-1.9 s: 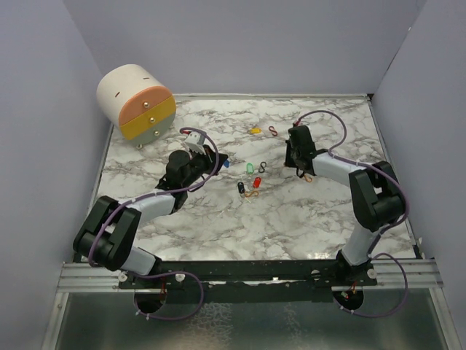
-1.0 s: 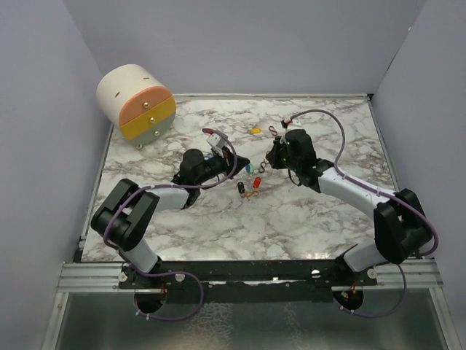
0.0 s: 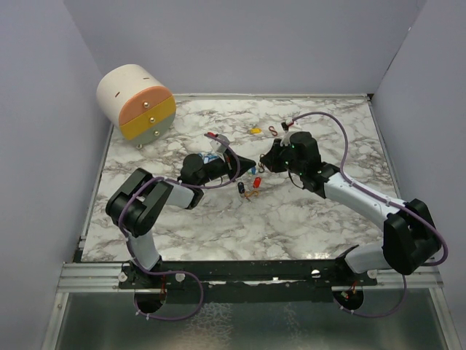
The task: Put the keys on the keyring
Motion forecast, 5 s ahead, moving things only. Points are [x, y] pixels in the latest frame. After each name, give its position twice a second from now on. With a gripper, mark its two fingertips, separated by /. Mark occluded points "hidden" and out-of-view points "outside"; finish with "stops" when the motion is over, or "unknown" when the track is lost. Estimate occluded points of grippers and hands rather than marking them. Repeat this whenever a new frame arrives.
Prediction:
key with blue tag: [253, 169] [253, 170] [254, 170] [255, 171] [255, 171] [257, 171] [256, 172] [256, 172] [256, 173] [241, 173] [225, 173]
robot's left gripper: [256, 162]/[256, 162] [256, 162]/[256, 162] [257, 163]/[257, 163] [258, 165]/[258, 165] [259, 165]/[259, 165] [260, 164]/[260, 164] [259, 165]/[259, 165] [258, 165]/[258, 165] [258, 165]/[258, 165] [255, 163]/[255, 164] [218, 156]/[218, 156]
robot's right gripper: [261, 160]/[262, 160] [259, 161]/[260, 161] [258, 162]/[259, 162] [258, 163]/[258, 163] [258, 162]/[259, 162] [260, 161]/[261, 161] [260, 162]/[261, 163] [259, 161]/[264, 162] [263, 156]/[268, 157] [270, 153]/[277, 154] [274, 157]/[287, 157]

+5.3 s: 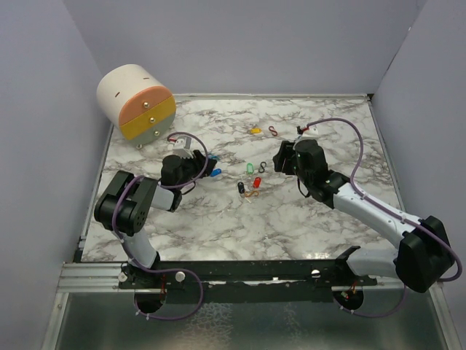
robot's left gripper: [209, 160]/[216, 160] [215, 157]/[223, 158] [241, 159]/[249, 163] [241, 174]/[249, 178] [243, 181]/[250, 186] [239, 186]/[246, 190] [241, 188]/[248, 192] [242, 190]/[247, 193] [244, 191]/[245, 192] [243, 191]/[244, 191] [242, 181]/[242, 181]
robot's right gripper: [274, 158]/[287, 158] [274, 160]/[287, 160] [276, 160]/[288, 160] [281, 161]/[293, 162] [277, 165]/[289, 166] [275, 167]/[286, 168] [274, 168]/[285, 168] [273, 167]/[284, 167] [273, 167]/[284, 168] [272, 169]/[283, 169] [264, 161]/[274, 162]

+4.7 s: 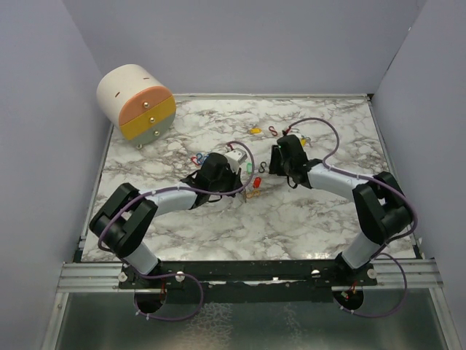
key with black tag: [242, 192] [240, 187] [237, 180] [236, 177] [236, 177] [241, 176] [248, 174] [255, 172] [259, 183] [262, 190] [263, 190]
black S-shaped clip: [262, 167] [262, 167] [262, 167] [262, 167] [263, 169] [267, 173] [267, 170] [265, 167] [265, 166] [270, 167] [275, 168]
robot's left gripper: [243, 186]/[243, 186] [241, 179]/[241, 179] [238, 173]/[239, 173] [237, 171]/[237, 171] [237, 171]/[237, 171] [246, 167]/[246, 167] [255, 164]/[255, 164] [261, 166]/[262, 166] [262, 166]/[262, 166] [254, 176]/[258, 179] [254, 185]/[260, 191]
robot's right gripper: [270, 167]/[281, 167] [262, 163]/[272, 163] [255, 167]/[265, 168] [259, 165]/[264, 165] [262, 166]/[265, 166] [270, 169]/[273, 169] [269, 162]/[271, 162] [265, 161]/[267, 161] [265, 160]/[267, 160] [271, 160]/[273, 160] [277, 163]/[278, 163]

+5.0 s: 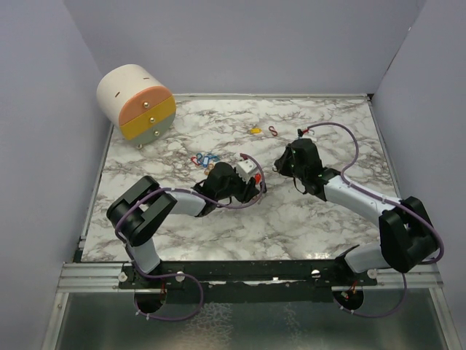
black S-shaped clip: [275, 168] [277, 169] [279, 167] [282, 166] [285, 166] [285, 166] [285, 167] [283, 168] [280, 169] [277, 169] [275, 170]
key with red tag: [257, 179] [258, 179] [261, 178] hidden hidden hidden hidden hidden hidden [265, 177] [267, 178]
robot's left gripper: [254, 185]/[260, 191] [245, 182]/[256, 191] [252, 176]/[261, 181] [256, 179]/[265, 183] [253, 181]/[259, 184] [253, 182]/[258, 184] [254, 183]/[255, 183] [254, 171]/[254, 171] [262, 169]/[262, 169] [268, 169]/[268, 169] [270, 171]/[270, 171]
robot's right gripper: [276, 163]/[278, 163] [278, 163]/[280, 164] [281, 160]/[282, 161] [285, 160]/[286, 161] [288, 161]/[289, 162] [288, 162]/[289, 162] [288, 162]/[289, 163] [286, 163]/[287, 163] [282, 163]/[283, 163] [277, 164]/[278, 164] [275, 166]/[276, 166]

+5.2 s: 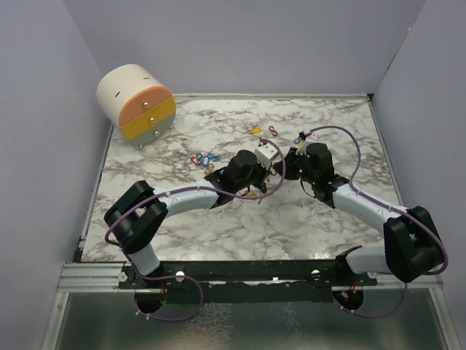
robot's right gripper: [275, 166]/[275, 166] [274, 165]/[274, 165] [273, 165]/[274, 165] [273, 165]/[274, 165] [273, 163]/[277, 164] [273, 162]/[279, 163] [274, 162]/[281, 163] stops

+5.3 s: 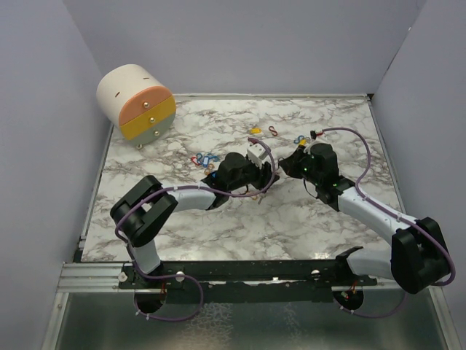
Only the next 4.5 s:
black S-shaped clip: [280, 163] [280, 160] [279, 160] [276, 160] [263, 157] [241, 159] [220, 165] [225, 171] hidden [225, 171]
key with red tag: [275, 176] [273, 175] [273, 174] [271, 172] [258, 169] [238, 168] [220, 168] [221, 170] hidden [221, 170]
robot's left gripper: [272, 170]/[279, 176] [272, 164]/[278, 168] [274, 164]/[278, 168] [274, 165]/[274, 165] [261, 166]/[262, 166] [238, 157]/[238, 157] [214, 160]/[220, 160] [210, 159]/[221, 159] [244, 166]/[254, 169] [250, 188]/[260, 193]
robot's right gripper: [281, 162]/[281, 162] [280, 160]/[280, 160] [279, 160]/[279, 160] [278, 158]/[279, 158] [281, 158]/[285, 159] [282, 159]/[285, 160] [281, 162]/[286, 163] [280, 165]/[285, 166] [280, 167]/[287, 168] [280, 168]/[289, 169]

